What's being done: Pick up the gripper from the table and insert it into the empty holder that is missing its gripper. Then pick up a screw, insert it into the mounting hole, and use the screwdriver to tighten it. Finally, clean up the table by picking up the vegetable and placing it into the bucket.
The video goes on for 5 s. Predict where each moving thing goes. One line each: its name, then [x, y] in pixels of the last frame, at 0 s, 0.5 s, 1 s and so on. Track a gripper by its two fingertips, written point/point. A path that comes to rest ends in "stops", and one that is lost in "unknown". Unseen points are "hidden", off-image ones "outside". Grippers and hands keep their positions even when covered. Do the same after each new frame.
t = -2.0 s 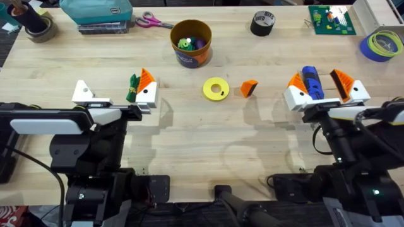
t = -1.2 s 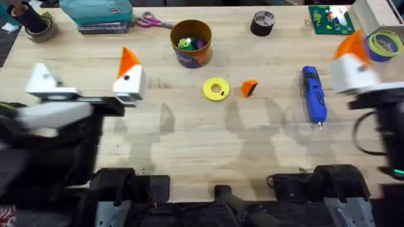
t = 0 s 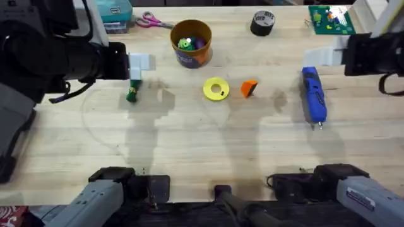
left gripper: [143, 68]/[153, 73] [133, 77]/[142, 90] [131, 77]/[139, 92] [130, 81]/[134, 89] [123, 67]/[130, 74] [112, 52]/[122, 56] [111, 50]/[125, 54] [120, 49]/[140, 54] [138, 40]/[160, 41] [157, 31]/[180, 28] [130, 32]/[155, 19]

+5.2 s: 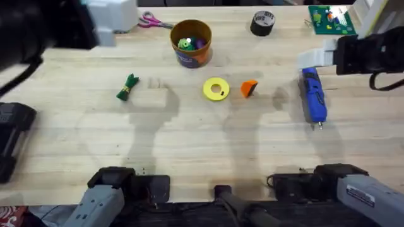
left gripper: [116, 33]/[140, 15] [99, 43]/[144, 32] [83, 53]/[148, 48] [94, 63]/[162, 68] [132, 76]/[188, 97] [156, 86]/[203, 120] [167, 91]/[209, 133] stops

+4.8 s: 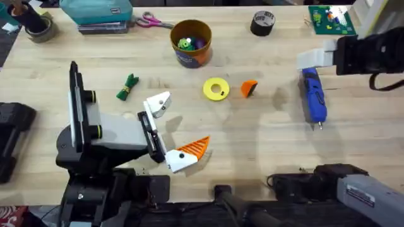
orange gripper finger piece: [249, 88] [249, 88] [249, 88] [249, 88] [249, 88] [248, 88] [251, 86] [259, 60] [243, 49] [220, 43] [208, 53]
right gripper: [294, 67]/[298, 67] [278, 76]/[284, 74] [262, 85]/[271, 80] [246, 94]/[257, 86] [242, 92]/[255, 86] [243, 91]/[251, 88] [247, 86]/[253, 85] [257, 58]/[261, 61] [245, 48]/[249, 52] [229, 43]/[232, 49] [217, 53]/[220, 59]

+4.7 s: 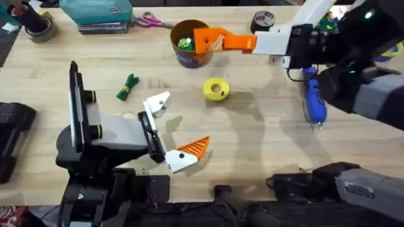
orange gripper finger piece: [211, 40] [206, 61] [200, 82] [194, 94] [191, 98] [190, 104] [186, 105] [183, 106] [182, 108] stops
right gripper: [222, 42]/[225, 47] [214, 60]/[217, 67] [206, 78]/[209, 86] [199, 90]/[202, 98] [196, 94]/[199, 102] [195, 100]/[198, 108] [192, 101]/[195, 109] [190, 102]/[192, 110] [188, 104]/[191, 112] stops

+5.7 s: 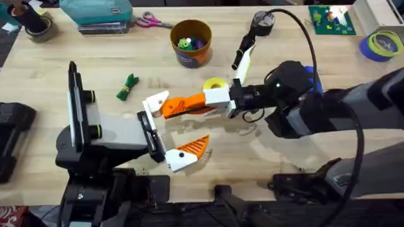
left gripper: [168, 91]/[210, 134] [168, 92]/[210, 135] [168, 92]/[210, 135] [168, 92]/[209, 135] [168, 92]/[209, 135] [168, 91]/[209, 134] [179, 96]/[209, 135] [193, 101]/[210, 136] stops
right gripper: [183, 103]/[186, 111] [179, 102]/[183, 111] [176, 102]/[179, 110] [174, 101]/[178, 109] [173, 100]/[177, 108] [173, 99]/[176, 107] [172, 96]/[176, 107] [171, 92]/[176, 107] [192, 77]/[195, 95] [219, 68]/[222, 89] [252, 69]/[256, 77]

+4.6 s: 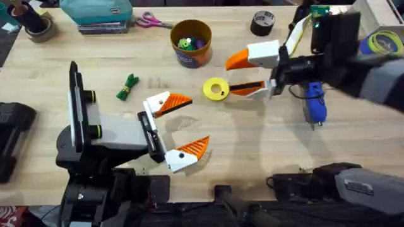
right gripper: [225, 67]/[228, 89] [258, 70]/[263, 74] [253, 80]/[260, 78] [238, 92]/[248, 86] [229, 99]/[240, 90] [220, 102]/[231, 92] [213, 101]/[224, 91] [212, 100]/[223, 90] [215, 99]/[224, 91] [218, 97]/[224, 92] [220, 96]/[223, 93]

